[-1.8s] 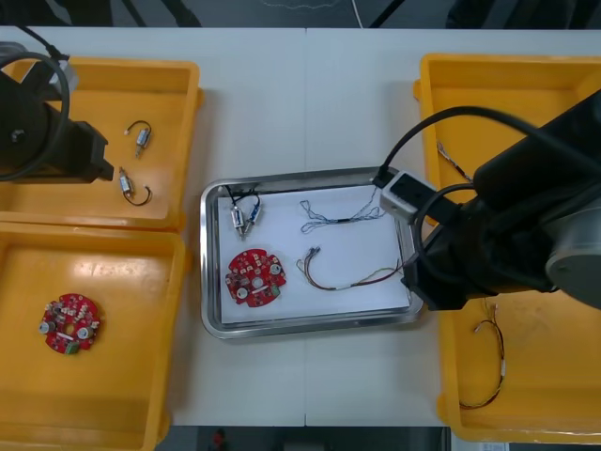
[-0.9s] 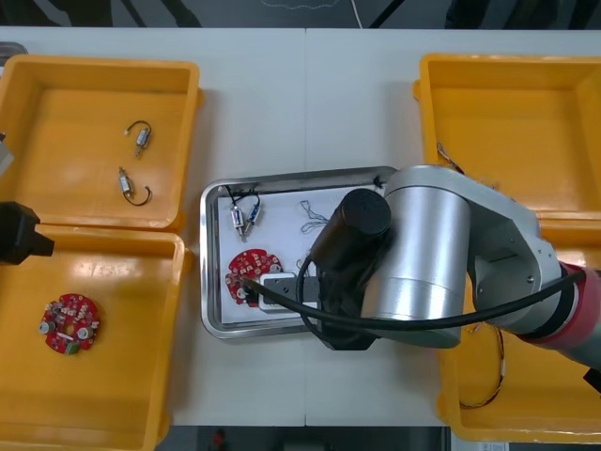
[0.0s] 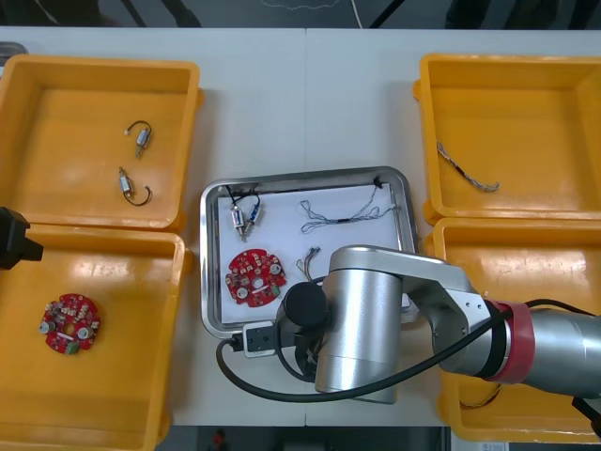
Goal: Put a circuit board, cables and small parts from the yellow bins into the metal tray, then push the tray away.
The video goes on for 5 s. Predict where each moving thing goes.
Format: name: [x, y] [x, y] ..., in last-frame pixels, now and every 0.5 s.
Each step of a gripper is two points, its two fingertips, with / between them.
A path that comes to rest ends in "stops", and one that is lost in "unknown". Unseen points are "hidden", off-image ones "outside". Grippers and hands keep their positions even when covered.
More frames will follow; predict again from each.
metal tray: [310, 252] [310, 253] [308, 252] [316, 243] [314, 228] [306, 192] [306, 168] [305, 143] [305, 120] [307, 105] [308, 91]
red circuit board: [255, 277] [255, 279] [255, 280] [263, 264] [260, 249] [251, 215] [250, 189] [248, 164] [248, 141] [254, 126] [258, 112]
grey twisted cable: [346, 212] [347, 212] [345, 211] [362, 208] [358, 195] [347, 168] hidden hidden hidden hidden hidden
multicoloured cable: [347, 272] [347, 273] [347, 272] [355, 268] [351, 252] [343, 220] hidden hidden hidden [342, 127] [345, 114]
small silver wired part: [237, 215] [237, 216] [236, 217] [253, 201] [250, 188] [241, 158] [241, 134] [241, 111] [241, 90] [244, 77] [249, 62]
small blue and silver wired part: [253, 212] [253, 213] [252, 214] [269, 199] [266, 187] [257, 162] hidden hidden hidden [258, 76] [264, 62]
robot's right gripper: [314, 351]/[310, 318] [311, 342]/[309, 321] [312, 332]/[311, 322] [313, 321]/[313, 311] [311, 310]/[311, 301] [302, 259]/[302, 251] [300, 224]/[300, 217] [294, 204]/[294, 197] [292, 182]/[292, 175] [297, 167]/[297, 160] [299, 152]/[300, 146]

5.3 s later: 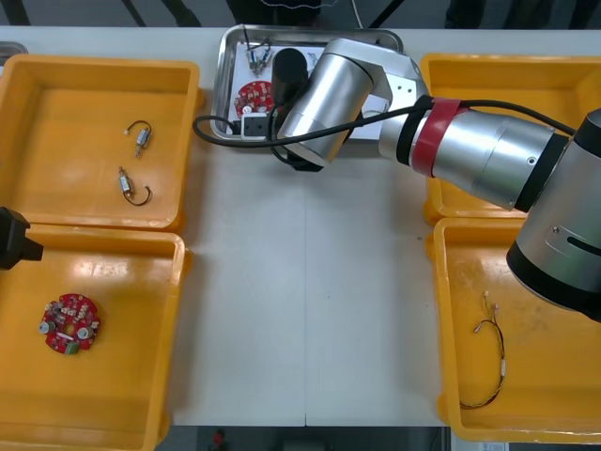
robot's right gripper: [300, 145]/[301, 138] [300, 151]/[301, 123] [292, 165]/[296, 136] [336, 203]/[349, 173] [370, 193]/[395, 169] [456, 209]/[488, 191] [537, 233]/[574, 225] [579, 253]/outside [581, 264]/outside stops

